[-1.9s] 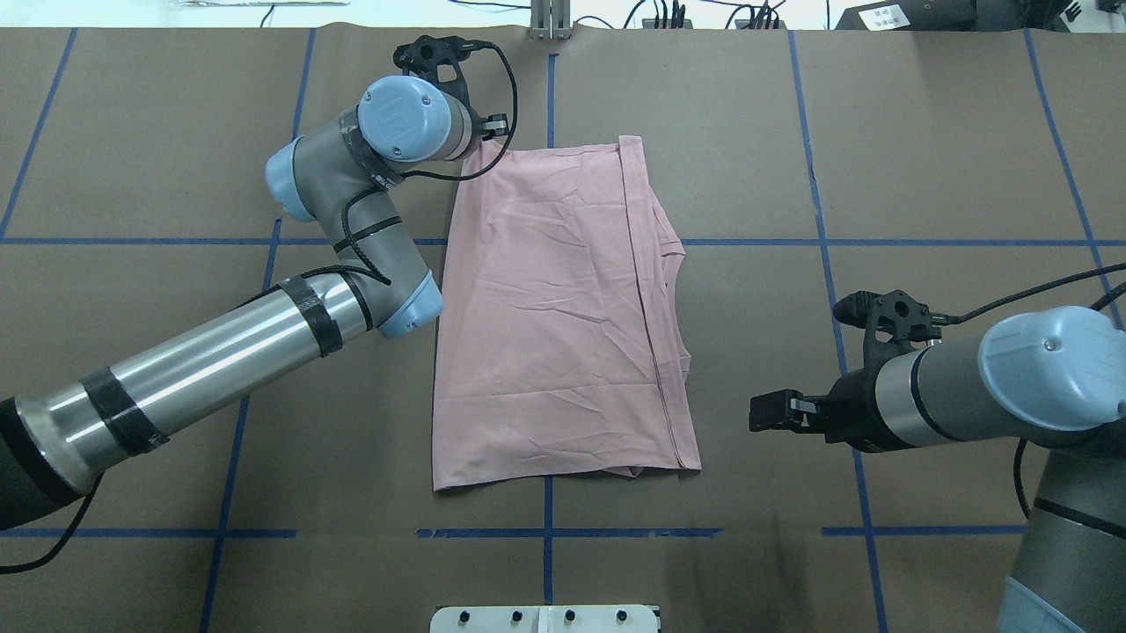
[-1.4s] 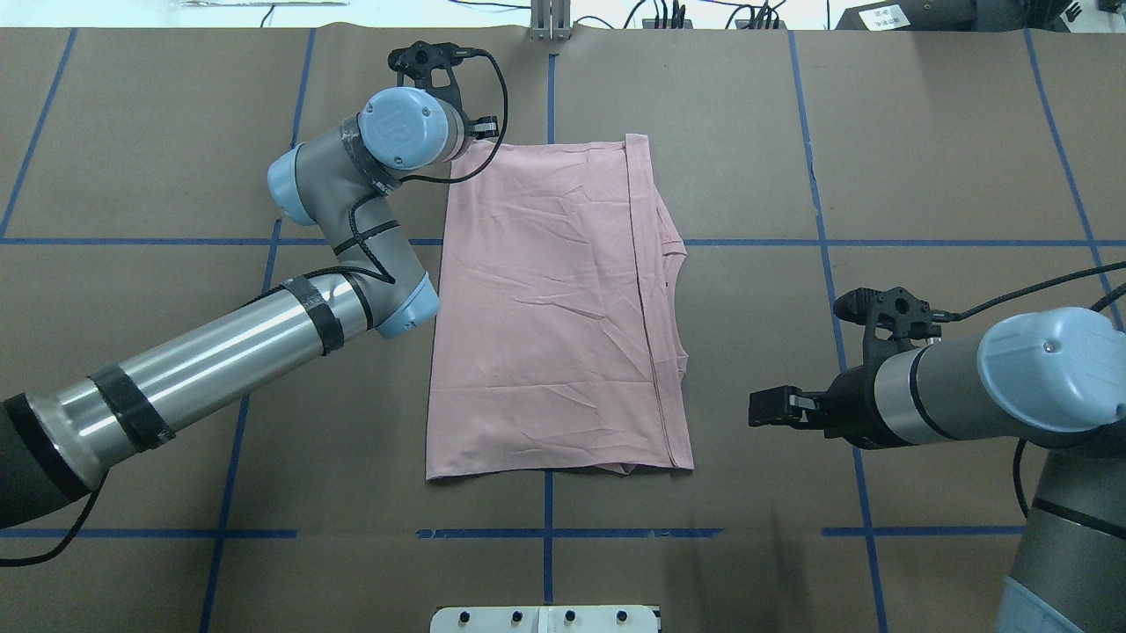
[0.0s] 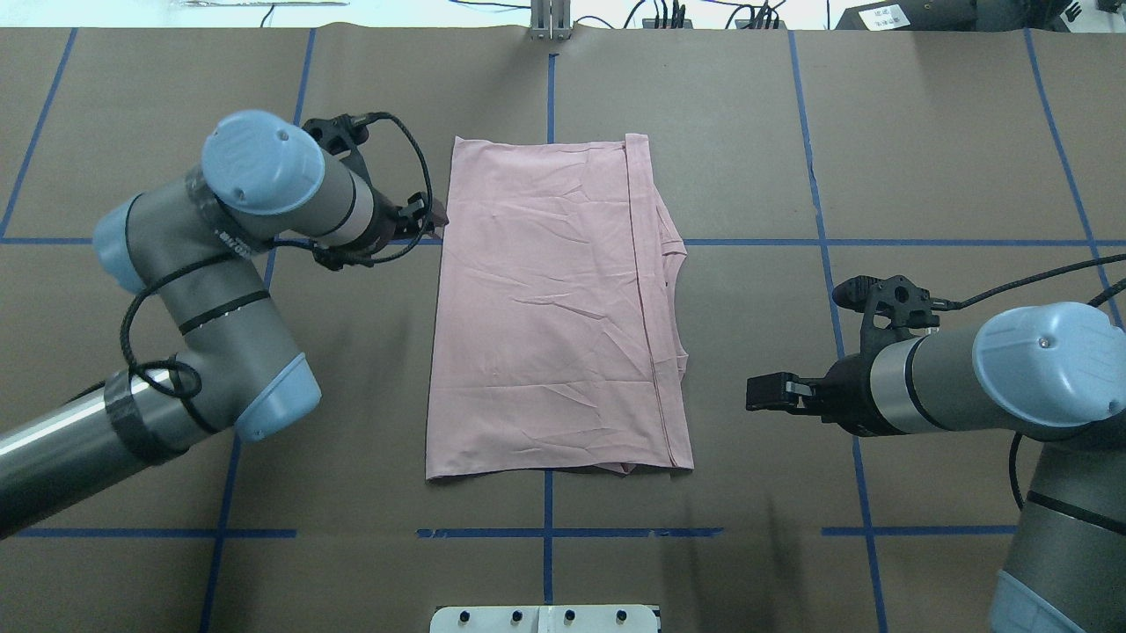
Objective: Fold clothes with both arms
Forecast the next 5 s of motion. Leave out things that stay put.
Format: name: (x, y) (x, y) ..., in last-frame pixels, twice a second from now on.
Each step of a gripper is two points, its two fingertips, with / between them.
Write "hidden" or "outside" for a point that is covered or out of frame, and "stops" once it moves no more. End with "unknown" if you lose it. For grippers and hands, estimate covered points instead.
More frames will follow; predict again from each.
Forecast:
robot's left gripper: (376, 258)/(437, 234) (393, 384)/(449, 351) (404, 425)/(461, 390) (415, 458)/(473, 422) (415, 468)/(472, 433) (417, 477)/(472, 444) (414, 481)/(468, 450) (415, 482)/(466, 453) (433, 475)/(457, 461) (449, 467)/(451, 466) (449, 464)/(451, 463)
robot's right gripper: (750, 402)/(819, 413) (750, 399)/(819, 410) (751, 398)/(820, 409) (751, 397)/(820, 409) (751, 398)/(820, 409) (752, 397)/(820, 408) (752, 396)/(821, 407) (753, 394)/(821, 406) (754, 392)/(823, 404) (754, 391)/(823, 402) (694, 404)/(762, 428)

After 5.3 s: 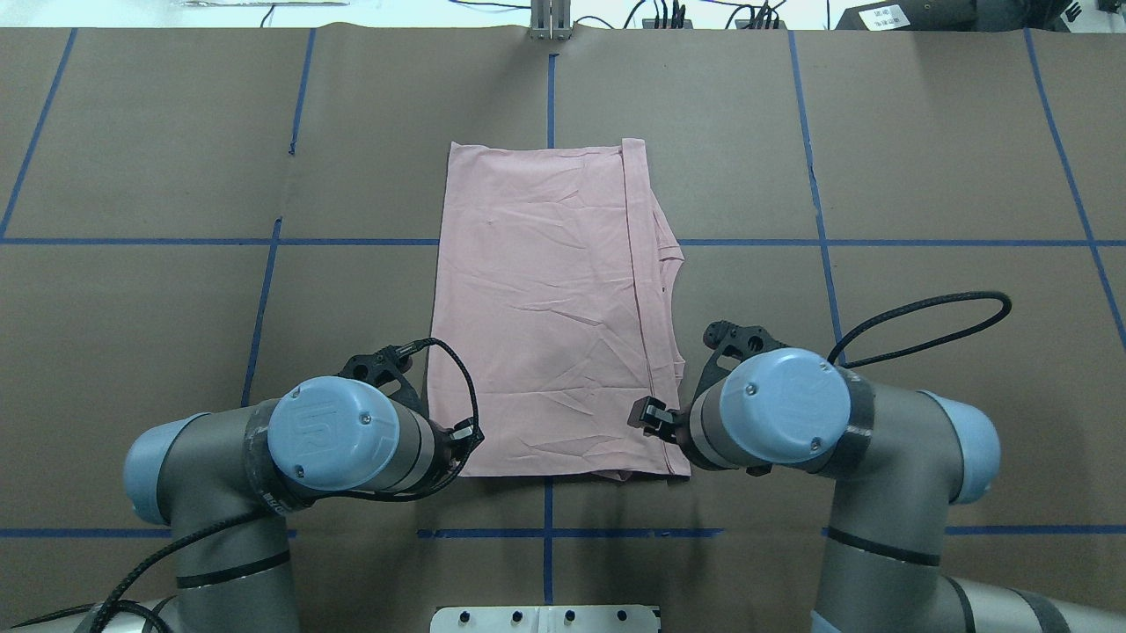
pink shirt: (556, 315) (556, 315) (556, 315) (556, 315) (556, 315) (556, 318) (556, 320) (554, 323) (538, 374) (534, 371) (533, 357)
robot's left gripper: (449, 462)/(451, 461) (450, 462)/(452, 461) (451, 462)/(453, 461) (452, 462)/(454, 461) (453, 461)/(454, 460) (452, 461)/(454, 460) (453, 459)/(454, 458) (457, 468)/(459, 467) (465, 546)/(467, 545) (461, 547)/(463, 546) (442, 444)/(444, 443)
robot's right gripper: (651, 429)/(719, 456) (638, 434)/(703, 461) (605, 438)/(668, 467) (613, 438)/(675, 467) (618, 439)/(680, 468) (631, 447)/(662, 461) (641, 451)/(643, 452) (636, 441)/(639, 442) (643, 472)/(645, 472) (633, 487)/(635, 488) (617, 411)/(619, 412)

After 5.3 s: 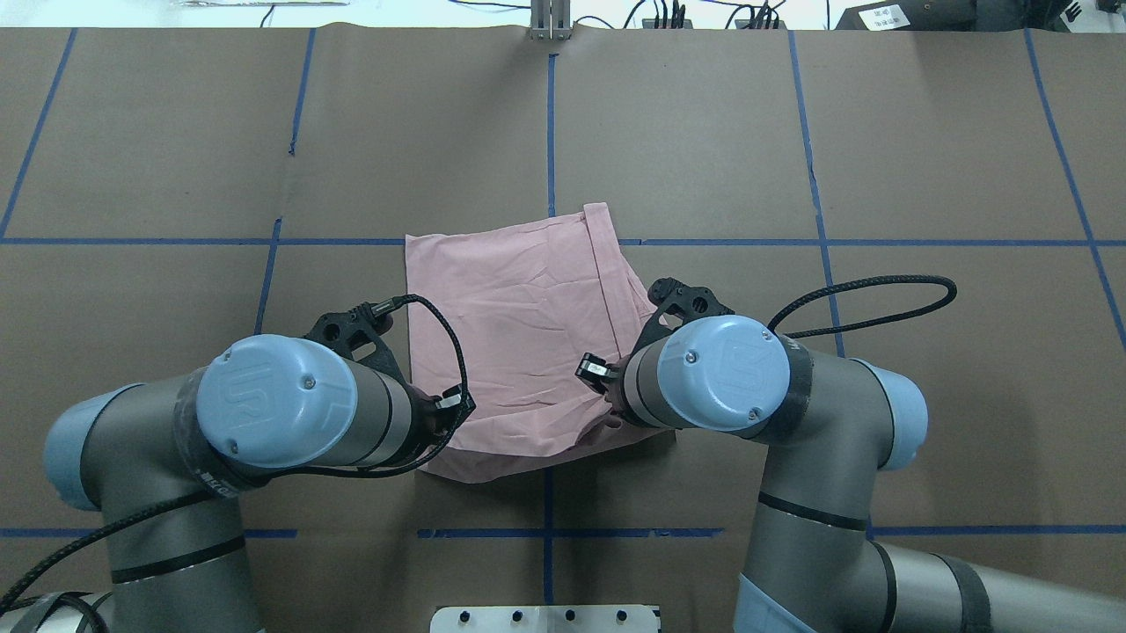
pink shirt: (533, 348) (533, 319) (530, 294) stops
robot's left gripper: (442, 422)/(444, 421) (434, 322)/(436, 321) (389, 199)/(419, 179) (359, 179)/(413, 146) (289, 124)/(349, 95) (107, 44)/(183, 38) outside outside outside outside outside
robot's right gripper: (614, 380)/(616, 381) (589, 287)/(591, 288) (570, 187)/(591, 198) (580, 144)/(634, 169) (662, 124)/(726, 127) (884, 124)/(954, 107) outside outside outside stops

